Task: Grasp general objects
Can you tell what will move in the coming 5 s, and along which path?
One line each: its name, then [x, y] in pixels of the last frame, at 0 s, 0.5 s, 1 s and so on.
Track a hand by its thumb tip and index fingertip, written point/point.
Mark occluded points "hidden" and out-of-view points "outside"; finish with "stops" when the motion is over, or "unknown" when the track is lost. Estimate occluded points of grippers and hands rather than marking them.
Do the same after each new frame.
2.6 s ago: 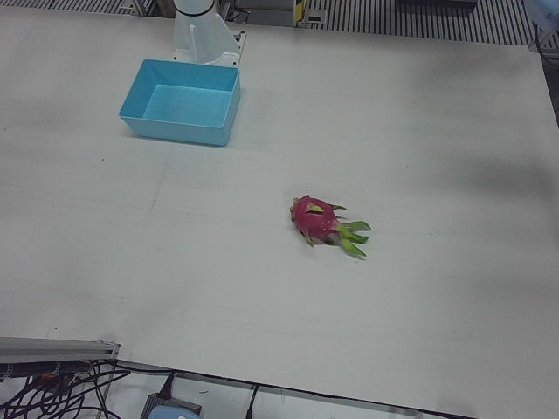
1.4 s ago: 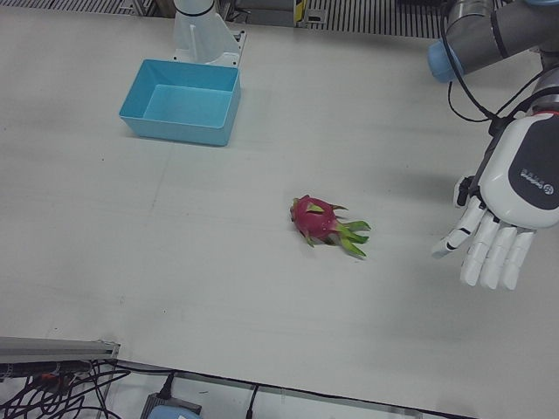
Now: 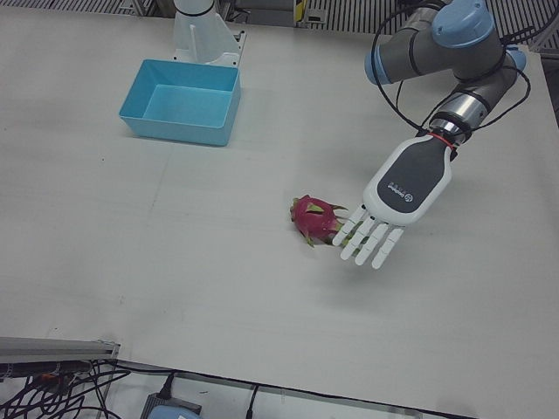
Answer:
white five-fingered robot hand: [375, 207]/[335, 243] [355, 207]/[317, 242] [339, 206]/[303, 242] [335, 201]/[299, 241] [331, 196]/[295, 240] [328, 194]/[292, 240] [326, 202]/[292, 246] [324, 210]/[292, 251] [326, 214]/[295, 253] [331, 215]/[301, 252] [331, 216]/[301, 253]

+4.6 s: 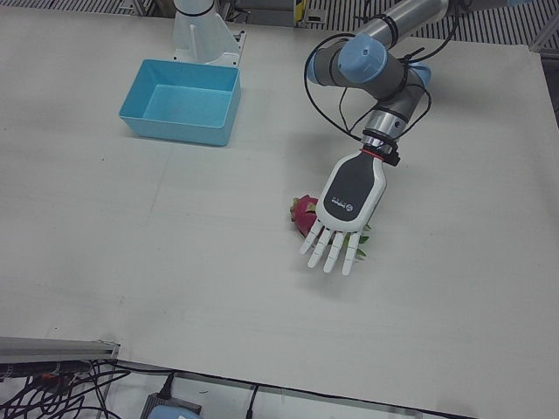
pink dragon fruit: [325, 223] [326, 222] [326, 220] [327, 218] [326, 216] [324, 212] [322, 209] [321, 207] [319, 205] [317, 203] [296, 188]
white five-fingered robot hand: [332, 216]/[302, 252] [330, 216]/[301, 253] [328, 217]/[299, 254] [325, 217]/[296, 254] [319, 215]/[291, 251] [316, 213]/[294, 242] [314, 211]/[298, 233] [312, 210]/[297, 232] [309, 208]/[294, 229] [305, 204]/[290, 225] [286, 190]/[269, 211]

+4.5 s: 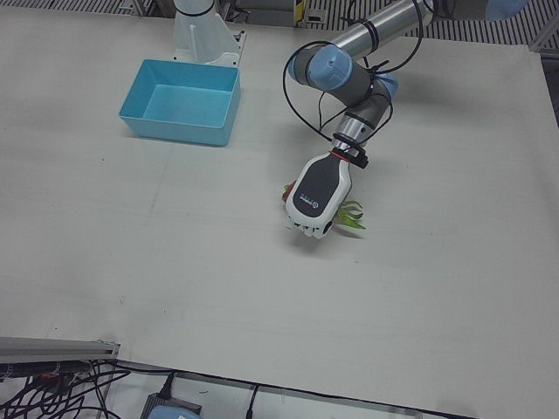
pink dragon fruit: [317, 203] [296, 188] [255, 163] [222, 126] [198, 91] [184, 81] [180, 96] [176, 111] stops
white five-fingered robot hand: [305, 204]/[290, 225] [286, 190]/[269, 211] [246, 166]/[224, 184] [214, 132]/[185, 146] [189, 95]/[155, 102] [172, 69]/[135, 71] [163, 53]/[125, 53] [155, 37]/[114, 35] [179, 39]/[115, 45] [230, 68]/[165, 88] [307, 124]/[264, 162]

